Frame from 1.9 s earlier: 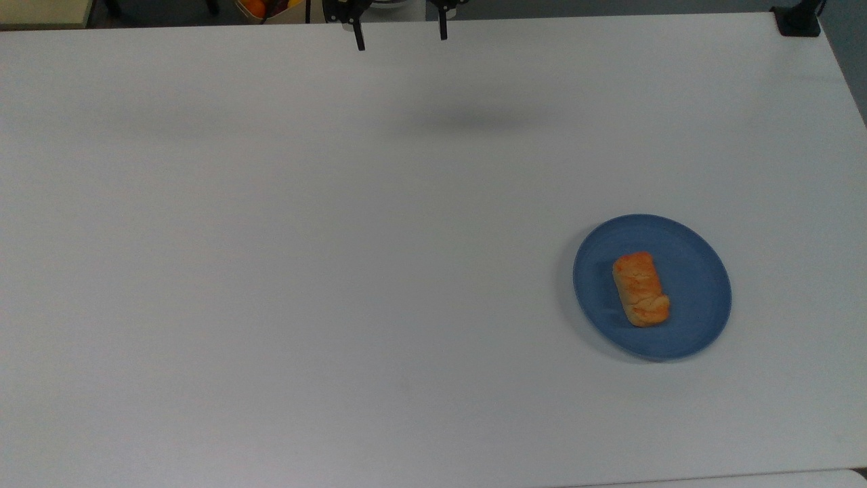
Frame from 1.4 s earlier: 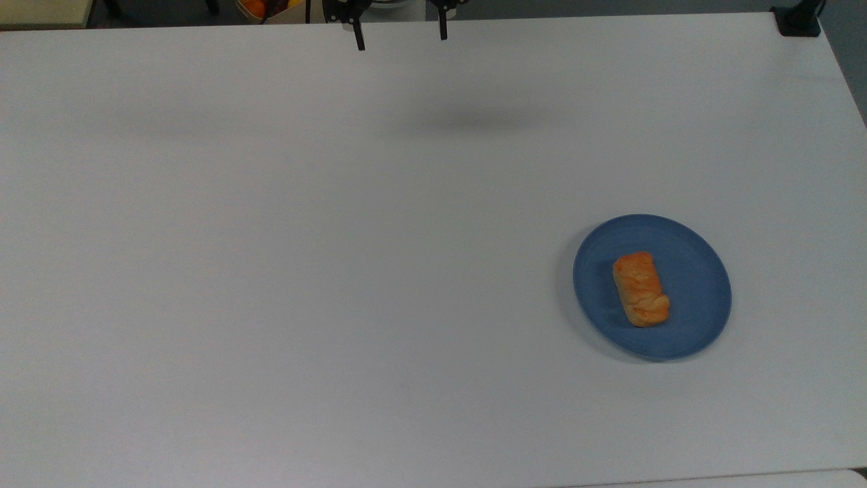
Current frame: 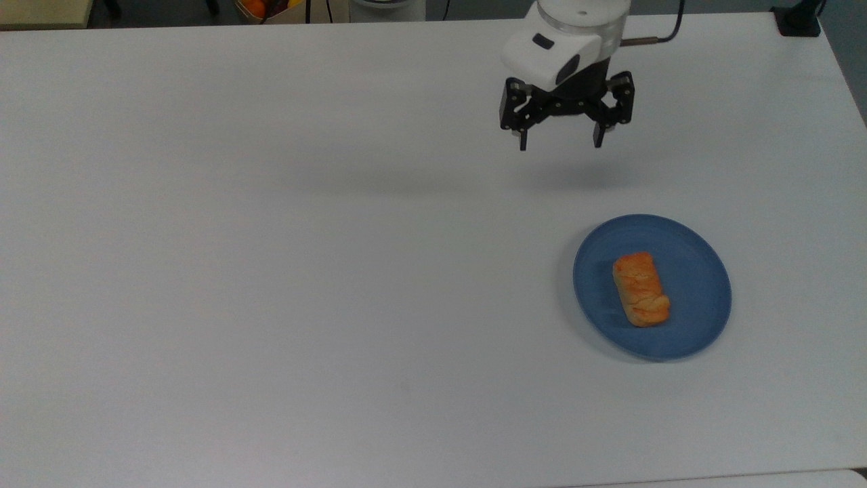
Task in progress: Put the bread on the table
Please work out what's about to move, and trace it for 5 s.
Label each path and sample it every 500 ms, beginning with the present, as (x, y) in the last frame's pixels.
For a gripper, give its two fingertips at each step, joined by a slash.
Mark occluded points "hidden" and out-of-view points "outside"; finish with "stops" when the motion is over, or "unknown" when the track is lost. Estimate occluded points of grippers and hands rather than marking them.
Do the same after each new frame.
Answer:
golden-brown bread: (641, 289) (641, 289) (641, 289) (641, 289) (641, 290) (643, 291) (637, 268) (599, 210) (510, 170) (389, 188) (312, 251)
gripper: (525, 143)/(593, 141) (566, 206)/(633, 209) (605, 258)/(670, 259) (620, 278)/(684, 276) (627, 291)/(657, 290) (635, 294)/(643, 294) (637, 268)/(644, 268) (604, 206)/(612, 206) (511, 153)/(519, 152) (365, 178)/(373, 177) (306, 248)/(313, 247)

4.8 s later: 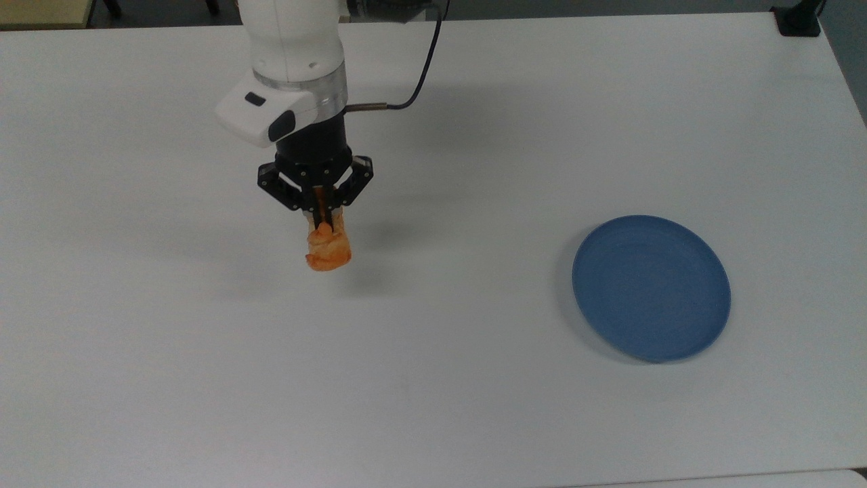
golden-brown bread: (325, 232) (283, 292) (290, 303) (286, 306) (278, 305) stops
gripper: (321, 228)/(328, 227) (278, 288)/(285, 288) (284, 303)/(290, 303) (280, 305)/(300, 305) (256, 297)/(319, 297) (249, 272)/(314, 274) (231, 142)/(294, 161) outside/(297, 4) outside (336, 11)/(409, 15) (310, 52)/(383, 54)

